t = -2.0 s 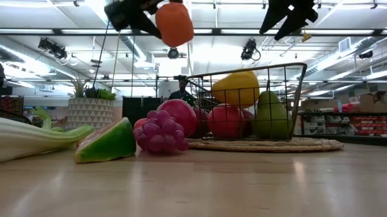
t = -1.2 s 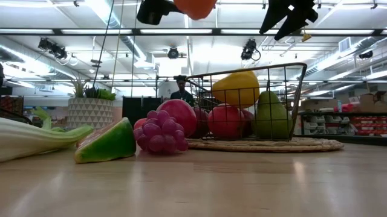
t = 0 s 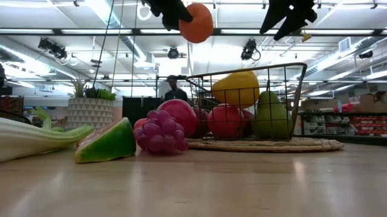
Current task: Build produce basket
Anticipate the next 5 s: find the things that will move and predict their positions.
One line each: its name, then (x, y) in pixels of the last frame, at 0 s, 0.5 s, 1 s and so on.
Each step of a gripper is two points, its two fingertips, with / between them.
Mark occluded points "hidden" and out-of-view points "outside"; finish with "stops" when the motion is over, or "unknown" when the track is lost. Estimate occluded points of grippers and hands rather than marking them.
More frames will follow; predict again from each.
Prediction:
orange fruit: (196, 23) (209, 35) (222, 48) hidden hidden hidden hidden hidden hidden hidden hidden
red apple: (146, 131) (146, 131) (146, 131) (146, 131) (146, 131) (146, 131) (146, 131) (145, 131) (129, 128) (102, 127) (93, 127)
robot's left gripper: (194, 32)/(191, 20) (197, 57)/(198, 50) (216, 60)/(219, 54) (234, 60)/(239, 56) (205, 63)/(209, 61) (176, 87)/(180, 85) (155, 109)/(163, 111) (148, 120)/(157, 123) (144, 127)/(150, 128) (139, 125)/(139, 126) (124, 94)/(119, 92)
robot's right gripper: (261, 33)/(275, 40) (279, 20)/(292, 26) (277, 15)/(290, 22) (277, 15)/(290, 22) (278, 14)/(290, 22) (276, 10)/(288, 21) (271, 3)/(281, 15) (269, 0)/(279, 13) outside/(279, 13) outside/(278, 13) outside/(275, 14)

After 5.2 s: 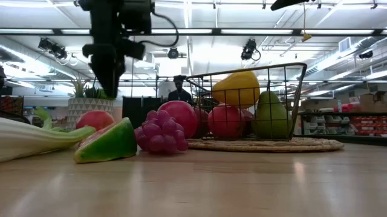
red apple: (95, 127) (95, 127) (95, 127) (97, 127) (91, 126) (84, 125) (84, 125) (85, 125) (85, 125) (83, 126) (88, 123)
robot's left gripper: (115, 98)/(110, 98) (101, 106)/(88, 108) (102, 110)/(78, 111) (105, 120)/(81, 122) (104, 112)/(83, 112) (107, 100)/(81, 101) (101, 94)/(73, 97) (89, 103)/(58, 107) (97, 101)/(67, 107) (96, 114)/(66, 117) (99, 121)/(69, 126)
robot's right gripper: outside/(271, 10) outside/(263, 8) outside/(261, 5) outside/(257, 2) outside/(257, 2) outside/(256, 1) outside outside outside outside outside

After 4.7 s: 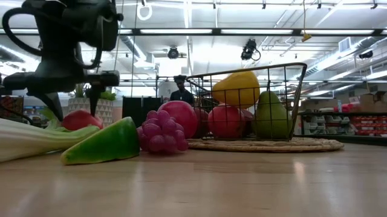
red apple: (82, 126) (92, 121) (102, 117) (116, 100) (136, 75) (157, 51) (175, 35) (190, 22) (218, 27) (218, 75) (221, 96)
robot's left gripper: (92, 119)/(62, 122) (100, 121)/(70, 127) (110, 112)/(84, 120) (125, 92)/(102, 100) (137, 67)/(122, 62) (160, 46)/(160, 29) (168, 37)/(172, 13) (183, 26)/(187, 0) (208, 28)/(215, 13) (213, 71)/(220, 66) (210, 69)/(216, 60)

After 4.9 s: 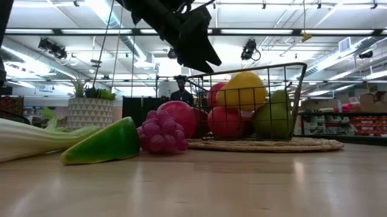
dark pink pomegranate: (177, 121) (177, 121) (177, 121) (178, 120) (181, 119) (177, 97) (164, 69) (172, 26) (176, 9) (188, 5) (203, 2)
robot's left gripper: (214, 72)/(220, 63) (165, 82)/(167, 74) (164, 100)/(166, 93) (175, 116)/(180, 111) (181, 112)/(186, 106) (183, 92)/(186, 84) (168, 70)/(178, 57) (169, 36)/(184, 13) (175, 19)/outside (191, 20)/outside outside

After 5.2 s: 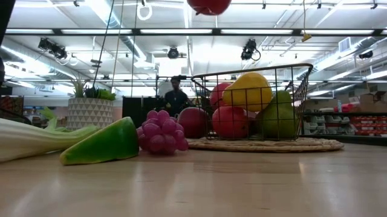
dark pink pomegranate: (209, 1) hidden hidden hidden hidden hidden hidden hidden hidden hidden (237, 0)
robot's right gripper: outside outside outside outside outside/(294, 8) outside/(295, 8) outside/(294, 5) outside/(292, 1) stops

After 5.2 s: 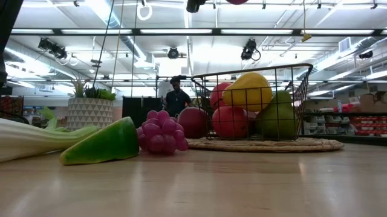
dark pink pomegranate: (237, 0) (237, 1) (239, 36) (241, 71) (249, 69) (257, 68) (265, 69) (271, 78) (278, 87) (280, 93) (279, 95)
robot's left gripper: outside (227, 3)/outside (237, 33)/(249, 17) (239, 67)/(250, 57) (242, 65)/(254, 54) (255, 55)/(262, 41) (263, 63)/(271, 53) (273, 69)/(283, 61) (273, 68)/(284, 62) (261, 63)/(267, 56) (229, 31)/(225, 14)

